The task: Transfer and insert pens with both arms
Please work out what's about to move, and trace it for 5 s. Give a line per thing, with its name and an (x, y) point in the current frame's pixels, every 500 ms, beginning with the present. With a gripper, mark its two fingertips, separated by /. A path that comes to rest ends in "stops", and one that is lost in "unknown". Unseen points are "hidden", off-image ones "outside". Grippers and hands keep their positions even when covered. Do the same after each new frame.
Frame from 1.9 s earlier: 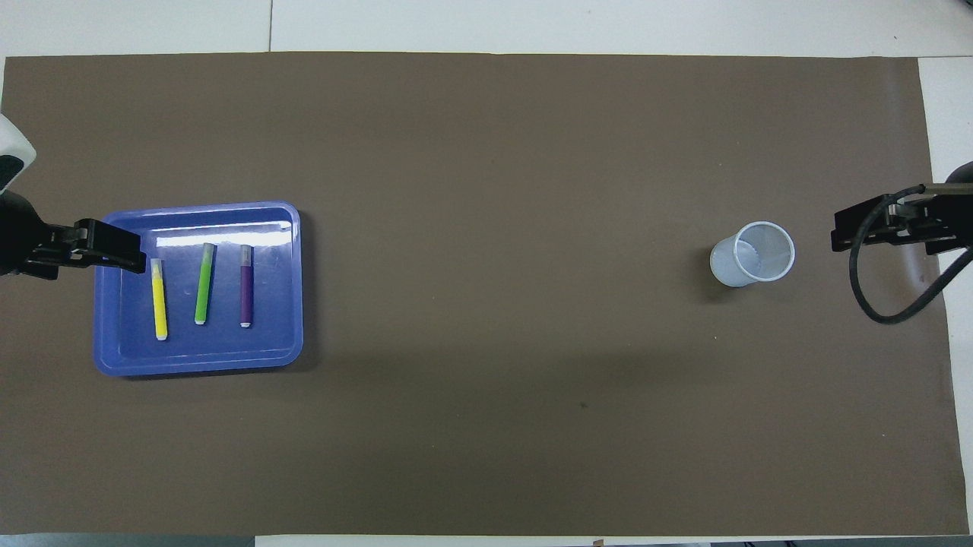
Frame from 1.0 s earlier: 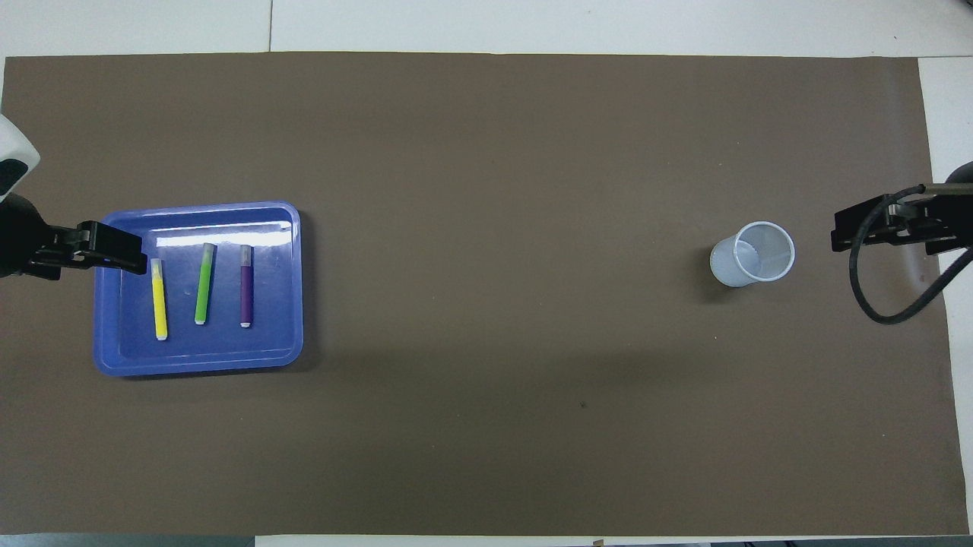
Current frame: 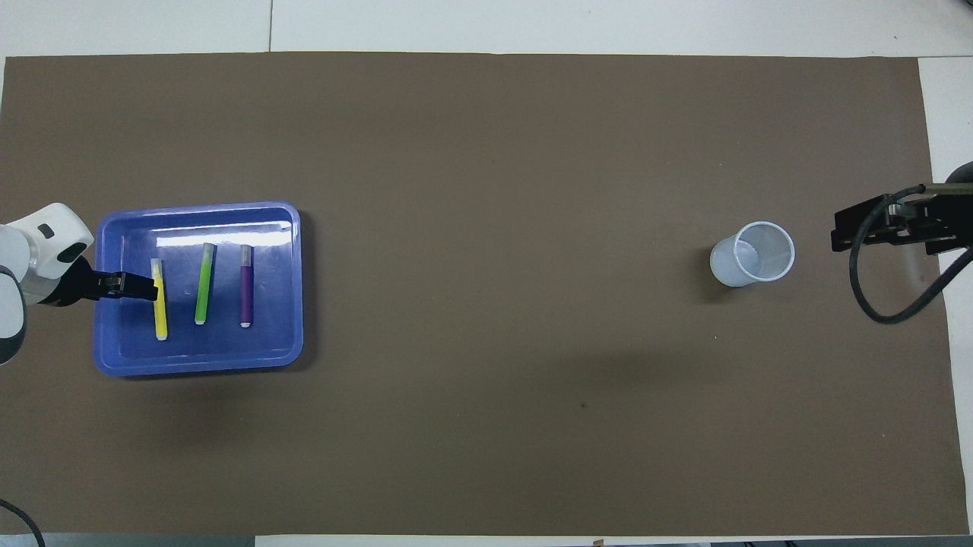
yellow pen: (158, 299) (158, 299) (158, 299) (158, 299) (154, 300) (150, 298) (145, 289) (176, 267) (250, 245) (344, 255) (409, 278)
robot's left gripper: (150, 292)/(96, 293) (164, 288)/(117, 288) (168, 288)/(127, 287) (170, 287)/(131, 287) (160, 285)/(150, 285) (159, 283)/(150, 283) (144, 271)/(134, 272) (172, 245)/(163, 251) (240, 222)/(234, 235) (330, 246)/(327, 260) (405, 280)/(405, 294)
robot's right gripper: (928, 242)/(839, 239) (928, 242)/(839, 239) (928, 242)/(839, 239) (928, 242)/(839, 239) (928, 242)/(839, 239) (928, 242)/(839, 239) (933, 242)/(843, 239) (930, 234)/(840, 231) (818, 219)/(738, 209) (641, 238)/(574, 199) (515, 261)/(443, 225)

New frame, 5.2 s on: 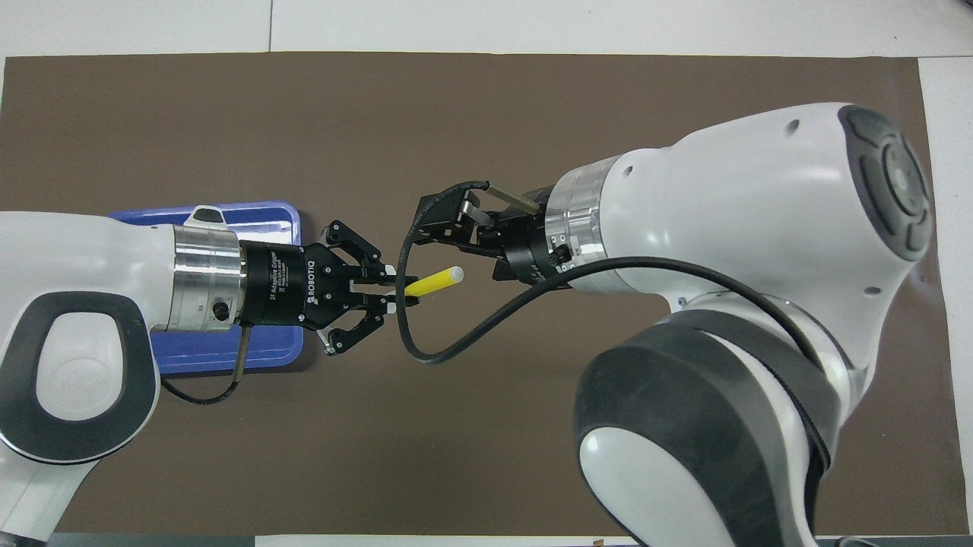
yellow pen: (424, 286) (432, 288) (430, 287) (430, 284) (442, 275) (537, 242) (669, 226) (765, 234) (776, 247) (767, 256) (764, 257)
robot's left gripper: (411, 281)/(412, 295) (425, 283)/(426, 297) (423, 280)/(425, 294) (422, 278)/(424, 292) (413, 258)/(420, 299) (367, 229)/(383, 305) (292, 247)/(298, 319) (183, 241)/(177, 312) (153, 266)/(123, 322) (186, 273)/(134, 296) (217, 277)/(167, 284)
robot's right gripper: (495, 267)/(423, 234) (482, 283)/(406, 260) (484, 276)/(419, 260) (455, 268)/(440, 264) (461, 263)/(445, 260) (545, 225)/(531, 222) (707, 205)/(693, 204) (806, 208)/(793, 210) (801, 230)/(788, 232) (790, 241)/(778, 242) (785, 242)/(774, 243)

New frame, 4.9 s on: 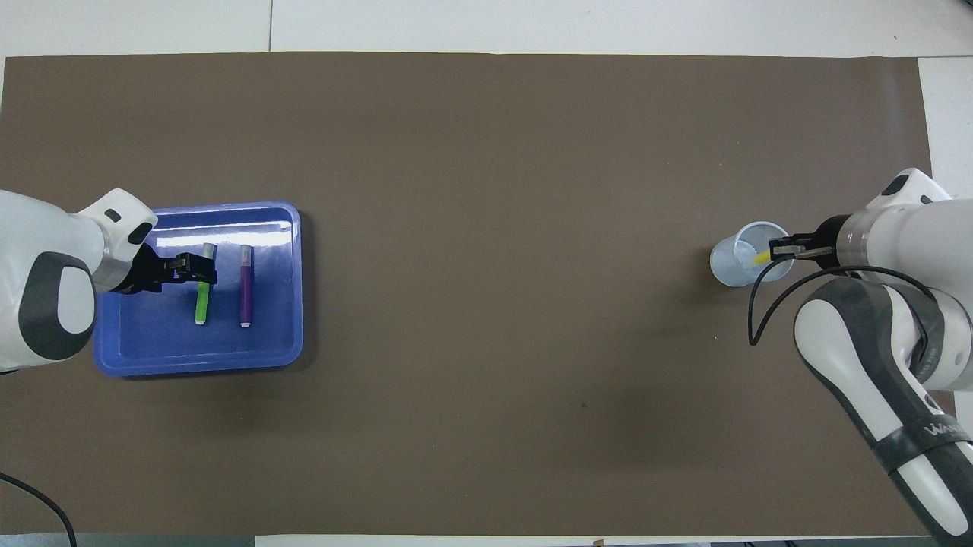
green pen: (204, 284) (204, 284) (203, 284) (197, 283) (181, 275) (192, 261) (258, 250) (329, 255) (434, 288) (451, 293) (443, 288)
robot's left gripper: (212, 276)/(160, 284) (220, 284)/(180, 286) (215, 284)/(191, 285) (204, 283)/(195, 283) (179, 276)/(169, 277) (191, 252)/(183, 259) (256, 237)/(252, 250) (338, 250)/(337, 264) (436, 279)/(437, 293) (451, 285)/(452, 299) (449, 276)/(451, 290)
robot's right gripper: (786, 242)/(774, 243) (804, 239)/(761, 244) (834, 218)/(772, 225) (881, 204)/(809, 204) (877, 208)/(797, 207) (877, 211)/(797, 209) (879, 211)/(798, 209) (803, 217)/(730, 215) (628, 233)/(558, 218) (547, 263)/(471, 251) (514, 283)/(436, 278)

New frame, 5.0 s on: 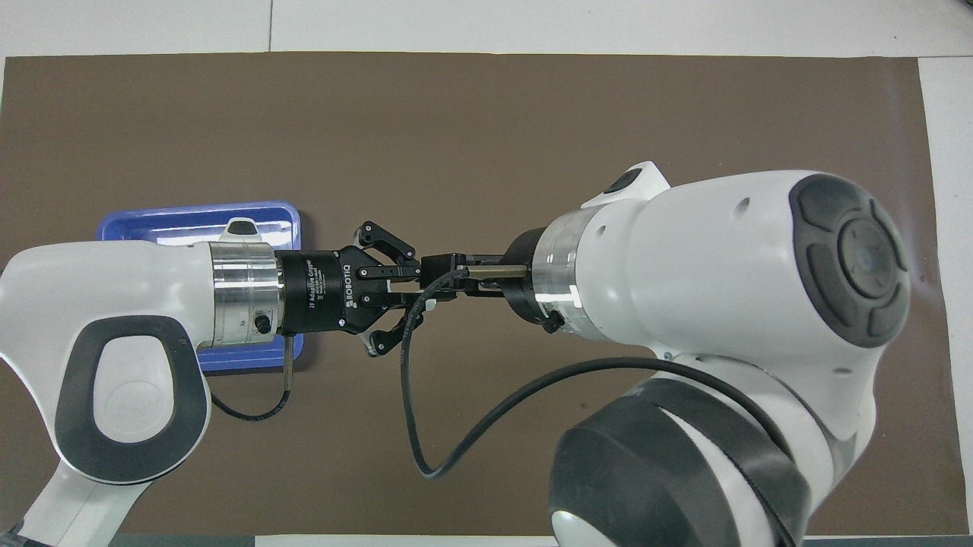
green pen: (442, 287) (439, 279) (441, 275) (441, 275) (472, 269) (593, 234) (735, 205) (774, 230) (764, 240) (756, 248) (749, 252)
robot's left gripper: (449, 275)/(451, 290) (446, 268)/(448, 282) (445, 264)/(448, 279) (446, 263)/(449, 277) (432, 237)/(445, 302) (378, 209)/(400, 284) (299, 230)/(308, 301) (219, 235)/(217, 305) (220, 260)/(186, 312) (236, 279)/(184, 299) (264, 286)/(213, 291)
robot's right gripper: (514, 282)/(436, 277) (505, 270)/(439, 265) (475, 268)/(458, 267) (473, 267)/(458, 265) (482, 262)/(467, 261) (600, 222)/(587, 223) (753, 194)/(738, 197) (800, 218)/(786, 220) (787, 232)/(774, 233) (778, 241)/(766, 242) (770, 246)/(758, 247)

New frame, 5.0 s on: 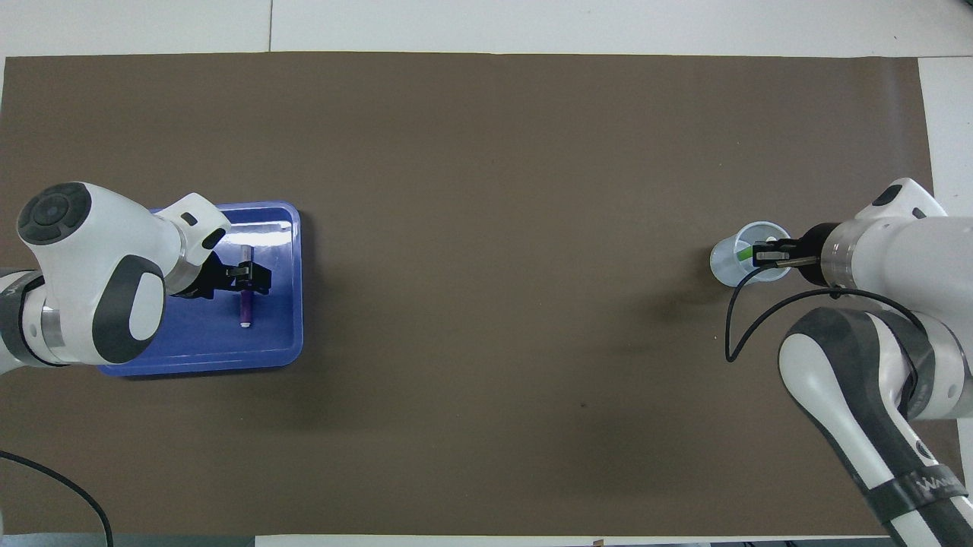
purple pen: (245, 286) (245, 286) (245, 286) (245, 286) (245, 286) (243, 286) (227, 282) (215, 276) (238, 260) (310, 250) (411, 287)
robot's left gripper: (264, 286)/(213, 291) (269, 284)/(227, 287) (265, 275)/(223, 278) (256, 273)/(230, 275) (253, 270)/(231, 272) (247, 271)/(238, 271) (236, 269)/(227, 270) (216, 259)/(207, 261) (232, 239)/(224, 248) (301, 237)/(298, 251) (396, 280)/(394, 294)
robot's right gripper: (770, 246)/(759, 247) (767, 250)/(756, 251) (765, 255)/(754, 256) (764, 256)/(752, 257) (782, 253)/(738, 259) (798, 239)/(737, 247) (848, 218)/(778, 225) (886, 207)/(809, 208) (912, 228)/(829, 227) (927, 242)/(840, 239) (815, 245)/(739, 229)

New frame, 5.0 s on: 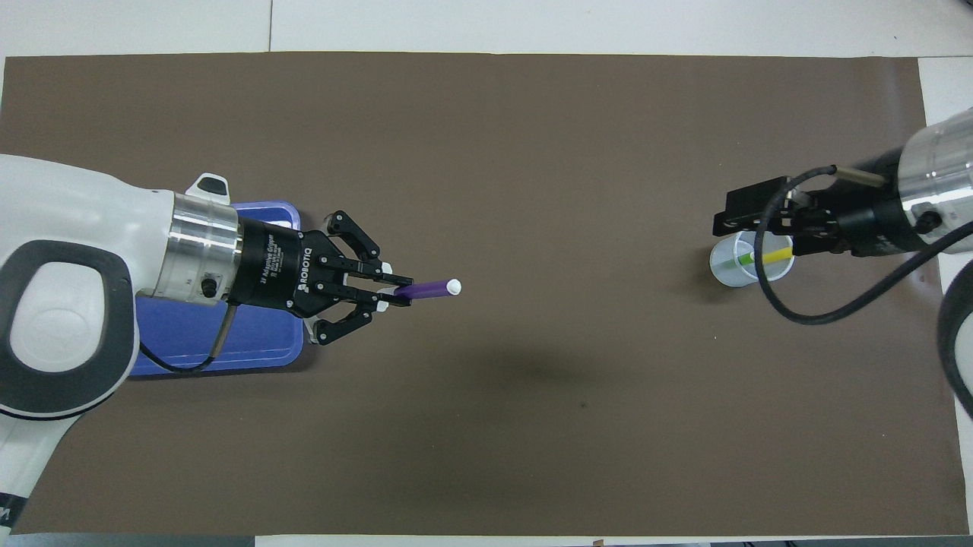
purple pen: (420, 290) (480, 279) (475, 268) (471, 260) (471, 257) (471, 254) (472, 251) (515, 231) (640, 197) (765, 187) (785, 231)
robot's left gripper: (404, 282)/(403, 296) (463, 273)/(464, 287) (458, 263)/(461, 276) (455, 252)/(457, 266) (456, 250)/(459, 263) (458, 248)/(462, 262) (457, 247)/(460, 260) (443, 223)/(461, 280) (374, 197)/(399, 267) (299, 200)/(311, 270) (271, 245)/(231, 304)
robot's right gripper: (798, 243)/(724, 226) (614, 246)/(539, 224) (556, 262)/(481, 245) (544, 252)/(472, 239) (513, 253)/(469, 247) (503, 233)/(472, 227) (496, 231)/(482, 229) (519, 221)/(505, 218) (651, 176)/(637, 176) (792, 160)/(778, 163) (809, 205)/(795, 208)

